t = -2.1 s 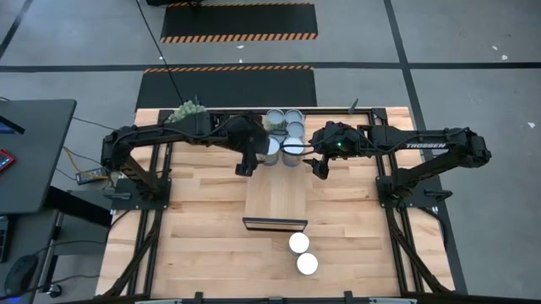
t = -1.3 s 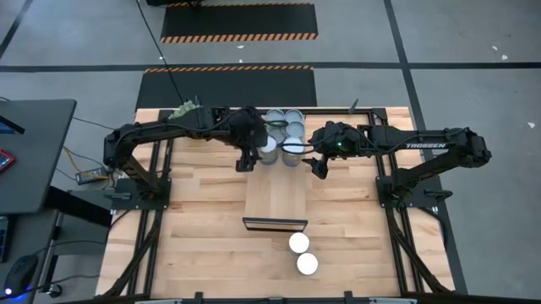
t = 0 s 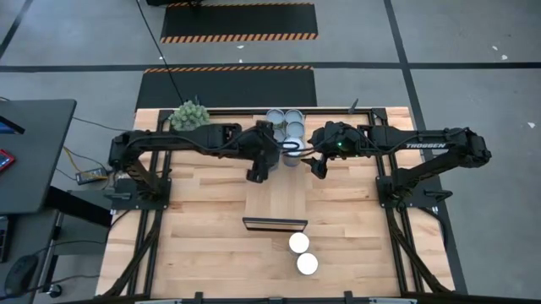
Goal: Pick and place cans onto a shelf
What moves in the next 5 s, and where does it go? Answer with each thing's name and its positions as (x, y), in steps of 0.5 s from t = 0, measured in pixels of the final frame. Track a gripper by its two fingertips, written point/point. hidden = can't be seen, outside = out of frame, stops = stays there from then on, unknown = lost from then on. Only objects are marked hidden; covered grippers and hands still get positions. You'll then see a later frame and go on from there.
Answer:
robot's left gripper: (278, 142)/(274, 163) (281, 130)/(280, 152) (268, 132)/(264, 152) (272, 133)/(268, 154) (265, 126)/(264, 147) (261, 119)/(262, 140) (257, 129)/(257, 150) (252, 144)/(251, 161) (241, 179)/(239, 191) (233, 207)/(230, 218) (241, 229)/(237, 241)
robot's right gripper: (301, 160)/(308, 142) (301, 159)/(308, 141) (301, 159)/(308, 141) (301, 159)/(307, 141) (315, 148)/(322, 130) (309, 133)/(316, 115) (311, 132)/(318, 115) (322, 149)/(329, 132) (324, 181)/(330, 164) (329, 213)/(335, 196) (321, 256)/(324, 237)

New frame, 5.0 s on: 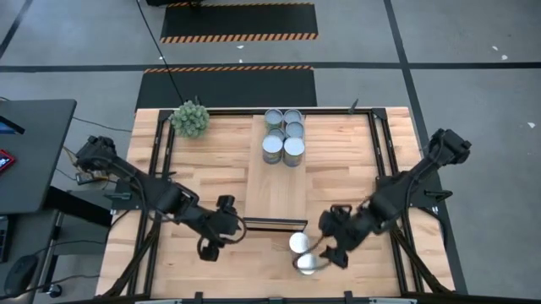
green-label can: (306, 264) (306, 264) (306, 264) (306, 264) (306, 259) (306, 259) (306, 259) (310, 257) (321, 251) (325, 233) (319, 194)
robot's left gripper: (241, 229)/(237, 241) (262, 274)/(258, 288) (277, 286)/(276, 298) (296, 264)/(297, 273) (298, 266)/(299, 276) (297, 267)/(298, 277) (298, 264)/(298, 273) (298, 260)/(299, 270) (297, 262)/(298, 271) (290, 272)/(290, 282) (278, 250)/(278, 260)
robot's right gripper: (321, 256)/(324, 237) (326, 276)/(327, 254) (329, 275)/(330, 252) (320, 274)/(323, 251) (318, 252)/(323, 232) (325, 268)/(328, 246) (317, 274)/(316, 249) (307, 271)/(306, 246) (311, 271)/(310, 251) (329, 243)/(330, 223) (321, 201)/(326, 182)

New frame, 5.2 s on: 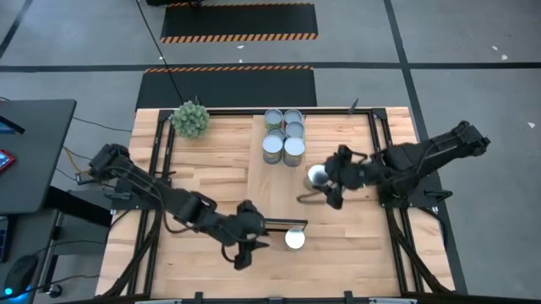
green-label can: (316, 178) (284, 182) (270, 182) (267, 180) (266, 177) (266, 173) (267, 170) stops
robot's left gripper: (269, 236)/(270, 246) (251, 207)/(251, 214) (243, 191)/(244, 200) (244, 182)/(245, 192) (248, 182)/(248, 192) (250, 181)/(251, 191) (254, 181)/(255, 190) (253, 190)/(253, 201) (244, 232)/(240, 242) (251, 273)/(248, 282) (266, 262)/(267, 273)
robot's right gripper: (314, 187)/(319, 168) (279, 189)/(284, 169) (262, 186)/(269, 168) (263, 186)/(269, 165) (264, 187)/(271, 165) (264, 178)/(270, 155) (265, 175)/(271, 152) (279, 201)/(284, 176) (305, 239)/(310, 214) (315, 281)/(315, 256) (312, 268)/(314, 246)

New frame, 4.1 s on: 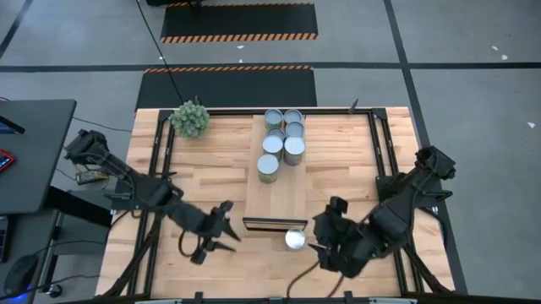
green-label can: (294, 240) (294, 240) (294, 240) (294, 241) (294, 244) (293, 248) (293, 250) (294, 253) (305, 255) (317, 234) (323, 204)
robot's left gripper: (241, 240)/(236, 250) (255, 275)/(252, 285) (268, 259)/(269, 270) (280, 242)/(283, 259) (282, 252)/(282, 269) (280, 250)/(281, 264) (282, 253)/(282, 267) (284, 257)/(284, 270) (278, 268)/(275, 282) (263, 262)/(261, 272) (253, 231)/(251, 239)
robot's right gripper: (309, 244)/(314, 219) (315, 284)/(314, 259) (310, 265)/(313, 243) (302, 259)/(305, 236) (300, 263)/(300, 240) (301, 259)/(304, 237) (291, 262)/(295, 240) (289, 262)/(292, 243) (302, 270)/(302, 249) (321, 250)/(321, 229) (324, 213)/(327, 195)

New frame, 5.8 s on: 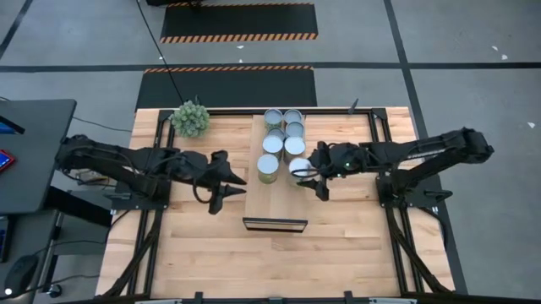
robot's left gripper: (246, 184)/(246, 192) (248, 186)/(247, 193) (247, 188)/(247, 195) (246, 183)/(245, 190) (246, 182)/(246, 189) (246, 182)/(246, 189) (246, 182)/(246, 189) (242, 172)/(242, 179) (236, 165)/(236, 172) (221, 155)/(222, 159) (211, 152)/(211, 155)
robot's right gripper: (298, 184)/(299, 166) (293, 187)/(295, 168) (294, 184)/(297, 163) (294, 181)/(298, 161) (290, 178)/(294, 158) (293, 170)/(298, 148) (309, 178)/(315, 157) (306, 173)/(314, 154) (320, 165)/(327, 148) (330, 155)/(336, 142) (338, 152)/(342, 143)

